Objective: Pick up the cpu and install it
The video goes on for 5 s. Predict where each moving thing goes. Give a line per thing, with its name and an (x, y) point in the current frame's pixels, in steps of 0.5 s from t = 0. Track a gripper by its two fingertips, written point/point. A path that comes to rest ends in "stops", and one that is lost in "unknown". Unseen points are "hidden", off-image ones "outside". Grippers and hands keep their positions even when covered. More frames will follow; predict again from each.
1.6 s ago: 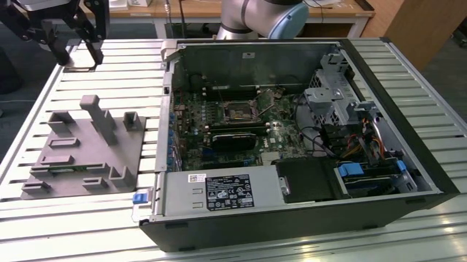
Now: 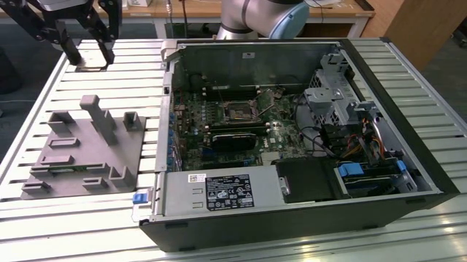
silver square CPU: (92, 60) (95, 60) (98, 60) (101, 60) (105, 60) (112, 60) (119, 60) (125, 59) (131, 59) (137, 59) (143, 59)
gripper: (112, 71)/(83, 72) (115, 71)/(86, 72) (117, 71)/(89, 72) (120, 71)/(91, 72) (124, 71)/(96, 72) (132, 70)/(103, 71) (139, 70)/(110, 71) (144, 70)/(116, 70) (150, 69)/(122, 70) (155, 69)/(127, 70) (160, 69)/(132, 70)

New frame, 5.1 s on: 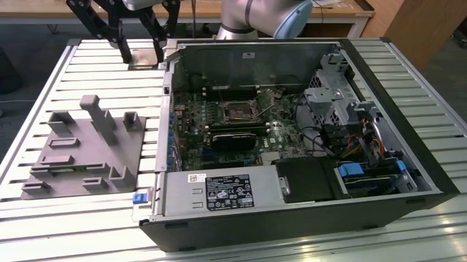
silver square CPU: (144, 59) (148, 59) (154, 59) (161, 58) (169, 58) (175, 57) (180, 57) (184, 57) (188, 57) (192, 57) (196, 57)
gripper: (161, 69)/(133, 70) (166, 68)/(138, 69) (170, 68)/(143, 69) (178, 68)/(151, 69) (185, 67)/(158, 68) (192, 67)/(164, 68) (196, 67)/(169, 68) (200, 67)/(173, 68) (203, 67)/(177, 68) (207, 67)/(180, 67) (210, 66)/(184, 67)

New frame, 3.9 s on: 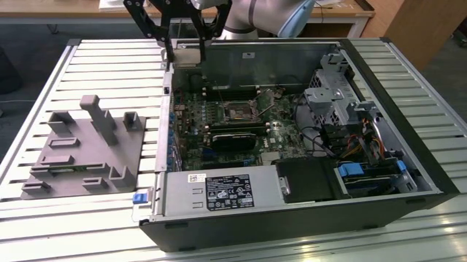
silver square CPU: (187, 57) (191, 57) (195, 57) (198, 57) (202, 57) (206, 57) (210, 57) (214, 57) (218, 57) (222, 57) (225, 57)
gripper: (203, 67)/(176, 68) (206, 67)/(180, 68) (210, 66)/(183, 67) (213, 66)/(187, 67) (217, 66)/(190, 67) (220, 66)/(194, 67) (224, 66)/(197, 67) (227, 66)/(201, 67) (232, 65)/(206, 66) (236, 65)/(210, 66) (239, 65)/(213, 66)

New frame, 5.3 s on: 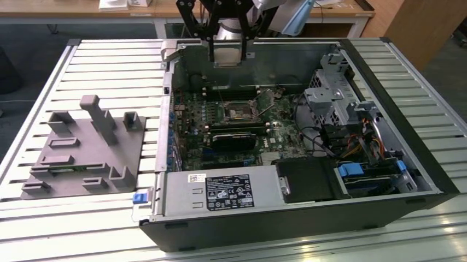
silver square CPU: (227, 57) (230, 57) (233, 57) (235, 57) (237, 57) (239, 57) (241, 57) (243, 57) (245, 57) (247, 57) (249, 57)
gripper: (240, 65)/(214, 66) (243, 66)/(217, 66) (246, 66)/(220, 67) (248, 66)/(222, 67) (249, 66)/(224, 67) (251, 66)/(226, 67) (253, 66)/(227, 67) (255, 66)/(230, 67) (257, 66)/(232, 67) stops

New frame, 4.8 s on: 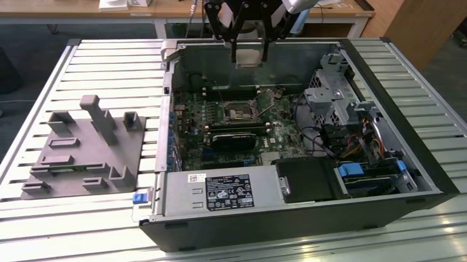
silver square CPU: (249, 57) (250, 56) (251, 54) (253, 52) stops
gripper: (260, 66)/(234, 67) (261, 65)/(236, 66) (263, 63)/(238, 64) (264, 60)/(240, 60) (265, 57)/(241, 58) (267, 57)/(243, 58) (267, 58)/(243, 58) stops

